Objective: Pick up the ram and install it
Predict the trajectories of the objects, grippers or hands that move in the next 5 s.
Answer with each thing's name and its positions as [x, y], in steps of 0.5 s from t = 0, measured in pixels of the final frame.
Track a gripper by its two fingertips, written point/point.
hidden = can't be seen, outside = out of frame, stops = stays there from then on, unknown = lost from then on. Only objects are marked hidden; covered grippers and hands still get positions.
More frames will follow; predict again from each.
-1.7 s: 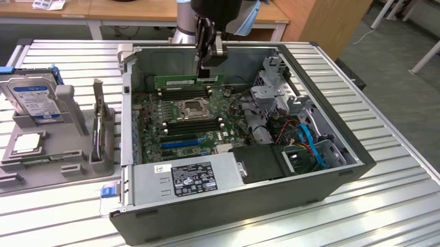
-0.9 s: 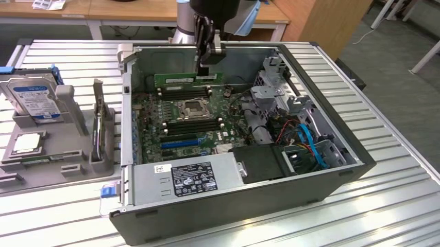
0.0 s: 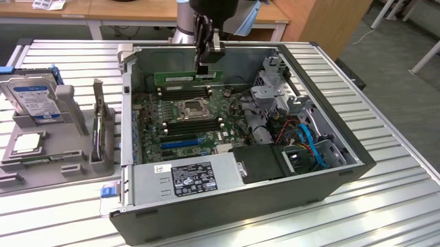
green RAM stick: [188, 78] [193, 78] [197, 78] [198, 77] [198, 76] [197, 75] [197, 76] [197, 77] [196, 79] [196, 81] [196, 84]
gripper: [200, 72]/[200, 72] [205, 72]/[205, 72] [210, 72]/[210, 72] [210, 71]/[210, 72] [209, 70]/[209, 70] [209, 69]/[209, 69] [209, 69]/[209, 69] [209, 70]/[209, 71] [208, 73]/[208, 73] [208, 75]/[208, 76] [207, 78]/[208, 79]

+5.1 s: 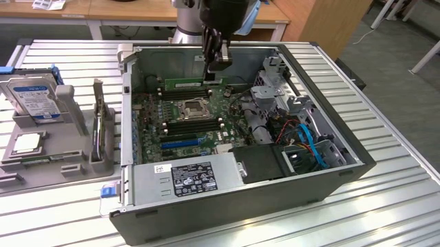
green RAM stick: [196, 84] [195, 87] [195, 90] [195, 91] [195, 92] [195, 93] [195, 94] [195, 95] [195, 96] stops
gripper: [207, 79]/[207, 79] [207, 82]/[207, 82] [207, 84]/[207, 84] [206, 86]/[206, 87] [206, 87]/[206, 88] [206, 88]/[206, 88] [206, 88]/[206, 88] [206, 89]/[206, 89] [206, 91]/[206, 91] [205, 93]/[205, 93] [205, 95]/[205, 95]

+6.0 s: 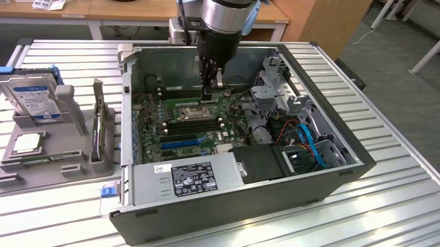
green RAM stick: [195, 103] [194, 104] [194, 106] [194, 108] [193, 109] [193, 111] [193, 112] stops
gripper: [204, 99]/[204, 99] [204, 100]/[204, 101] [204, 102]/[204, 103] [204, 104]/[204, 104] [203, 105]/[204, 106] [203, 106]/[203, 107] [203, 108]/[203, 108] stops

